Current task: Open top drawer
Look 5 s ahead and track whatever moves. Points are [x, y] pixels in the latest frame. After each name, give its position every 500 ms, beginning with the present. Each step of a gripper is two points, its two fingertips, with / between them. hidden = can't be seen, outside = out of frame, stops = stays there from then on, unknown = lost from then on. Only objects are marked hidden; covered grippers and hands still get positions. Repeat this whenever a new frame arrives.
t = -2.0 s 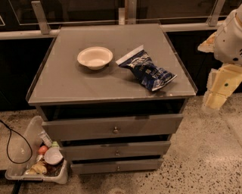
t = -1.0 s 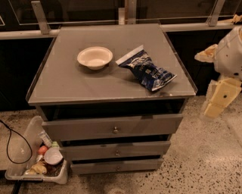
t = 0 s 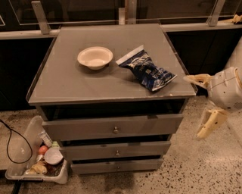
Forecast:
robot gripper: [184, 78]/[198, 138] [183, 80]/[196, 141] [173, 93]/[187, 151] [163, 106]/[175, 161] [157, 114]/[165, 166] [157, 112]/[160, 161] [160, 103]/[158, 149] [159, 100]/[155, 145] [155, 103]/[151, 147] [151, 107]/[148, 151] [149, 108]/[147, 152]

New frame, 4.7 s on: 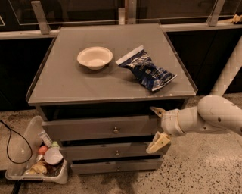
gray wooden top drawer: [113, 122] [113, 122] [113, 122] [113, 122] [112, 123] [112, 124] [112, 125] [112, 125] [112, 125] stops
robot gripper: [150, 108]/[147, 152] [149, 108]/[147, 151] [148, 109]/[145, 149] [147, 110]/[143, 143] [146, 113]/[143, 131] [145, 115]/[144, 129] [145, 116]/[144, 128] [145, 116]/[144, 128] [144, 117]/[143, 134] [145, 118]/[144, 142] [149, 118]/[147, 150]

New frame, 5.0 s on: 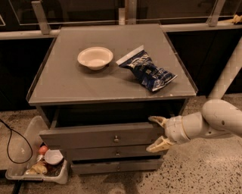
gray wooden top drawer: [112, 127] [112, 128] [112, 130] [112, 131] [112, 131] [112, 131] [112, 132] [111, 135] [111, 137] stops
robot gripper: [149, 118]/[147, 150] [148, 121]/[147, 143] [147, 124]/[147, 136] [146, 125]/[147, 137] [146, 126]/[147, 143] [147, 126]/[148, 158] [147, 127]/[148, 157] [146, 133]/[147, 148] [146, 137]/[147, 150] stops

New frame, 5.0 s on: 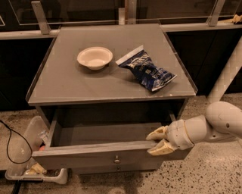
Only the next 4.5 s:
gray wooden top drawer: [111, 137] [111, 139] [111, 141] [110, 144] [110, 145] stops
robot gripper: [146, 138]/[147, 151] [146, 140]/[149, 160] [148, 144]/[150, 163] [150, 150]/[152, 164] [150, 153]/[152, 167] [151, 153]/[152, 168] [151, 155]/[152, 170] [151, 155]/[152, 170] [152, 148]/[158, 181] [152, 141]/[163, 192]

